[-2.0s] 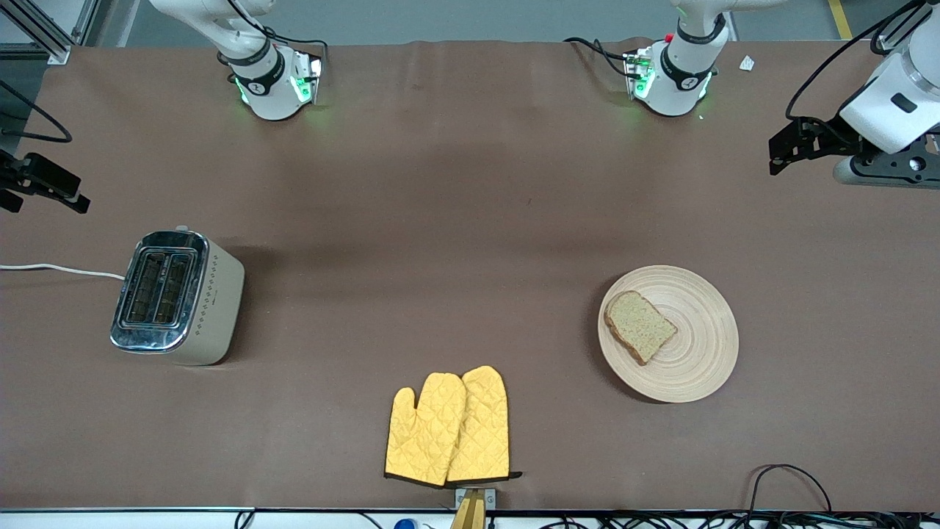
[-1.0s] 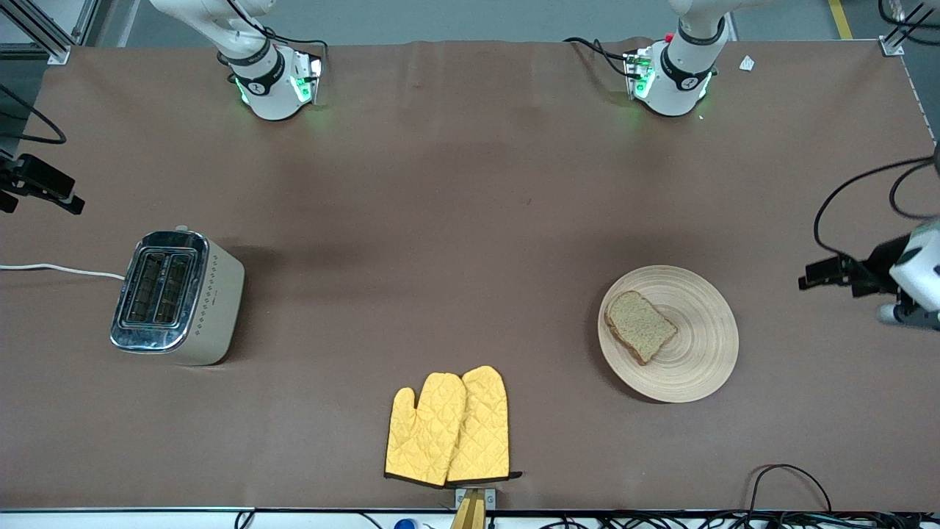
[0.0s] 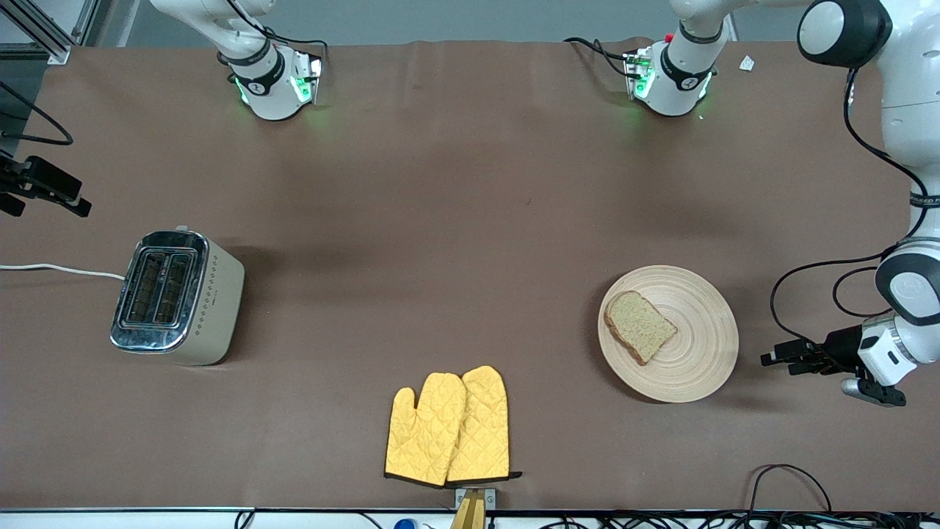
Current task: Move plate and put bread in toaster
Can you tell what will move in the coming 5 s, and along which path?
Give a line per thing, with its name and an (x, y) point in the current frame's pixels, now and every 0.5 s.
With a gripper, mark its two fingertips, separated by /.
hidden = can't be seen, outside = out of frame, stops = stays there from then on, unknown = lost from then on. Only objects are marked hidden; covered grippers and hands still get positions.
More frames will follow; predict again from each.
round wooden plate: (668, 334) (668, 334) (668, 334) (668, 334) (663, 332) (644, 326) (599, 326) (533, 331) (498, 321) (468, 309) (439, 293)
slice of bread: (639, 326) (639, 326) (639, 326) (639, 326) (633, 325) (614, 322) (569, 322) (502, 329) (468, 322) (440, 312) (412, 298)
robot's left gripper: (763, 362)/(789, 371) (747, 365)/(762, 373) (734, 358)/(742, 364) (726, 355)/(732, 360) (727, 354)/(729, 355) (708, 343)/(709, 344) (670, 342)/(671, 343) (605, 343)/(606, 344) (554, 327)/(556, 327) (529, 306)/(531, 307) (502, 292)/(504, 293)
robot's right gripper: (24, 211)/(86, 211) (26, 211)/(88, 211) (27, 211)/(88, 211) (27, 211)/(89, 211) (28, 211)/(89, 211) (28, 211)/(89, 211) (28, 211)/(89, 211) (28, 211)/(89, 211) (28, 211)/(88, 211) (72, 219)/(129, 216) (202, 258)/(251, 258)

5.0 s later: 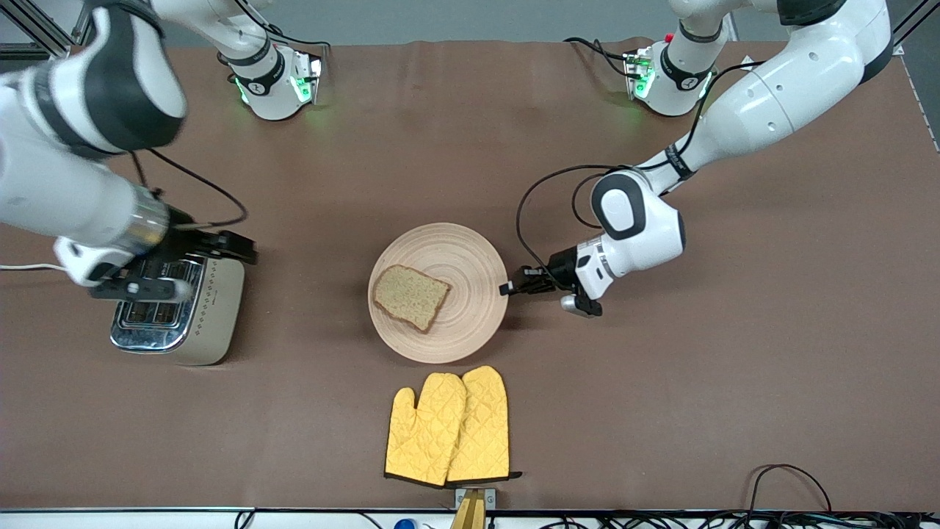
slice of bread: (411, 297) (399, 286) (401, 285) (401, 285) (402, 286) (404, 287) (406, 287) (388, 285) (353, 282) (283, 281) (179, 267)
robot's left gripper: (500, 291)/(502, 292) (485, 284)/(487, 285) (483, 289)/(488, 291) (504, 311)/(523, 317) (576, 347)/(592, 353) (638, 357)/(660, 362) (696, 335)/(735, 341) (743, 294)/(793, 299) (777, 249)/(837, 251) (799, 214)/(861, 211) (780, 173)/(843, 171)
robot's right gripper: (208, 259)/(257, 260) (292, 283)/(335, 290) (326, 288)/(366, 296) (349, 278)/(386, 287) (358, 274)/(386, 282) (365, 274)/(388, 281) (370, 276)/(385, 281) (376, 278)/(379, 278) (357, 269)/(360, 269) (245, 262)/(248, 262) (149, 258)/(153, 258)

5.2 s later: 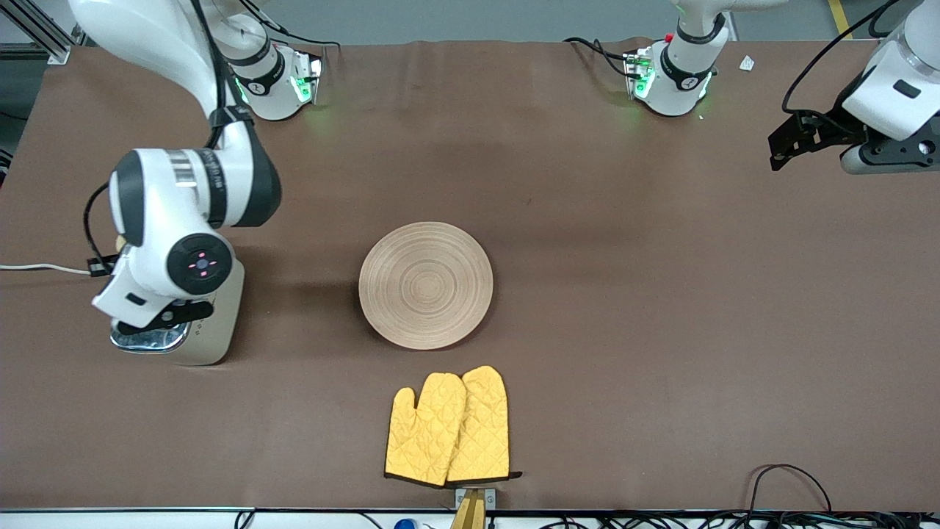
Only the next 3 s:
slice of bread: (147, 262) hidden (164, 282) hidden (163, 291) stops
robot's left gripper: (776, 166)/(839, 164) (775, 163)/(838, 162) (772, 177)/(834, 177) (777, 182)/(838, 181) (781, 182)/(843, 182) (783, 181)/(845, 181) (785, 174)/(847, 174)
robot's right gripper: (126, 259)/(130, 259) (90, 265)/(94, 265) (108, 279)/(111, 278) (121, 274)/(134, 274) (110, 278)/(166, 281) (62, 241)/(116, 250) (28, 190)/(85, 197)

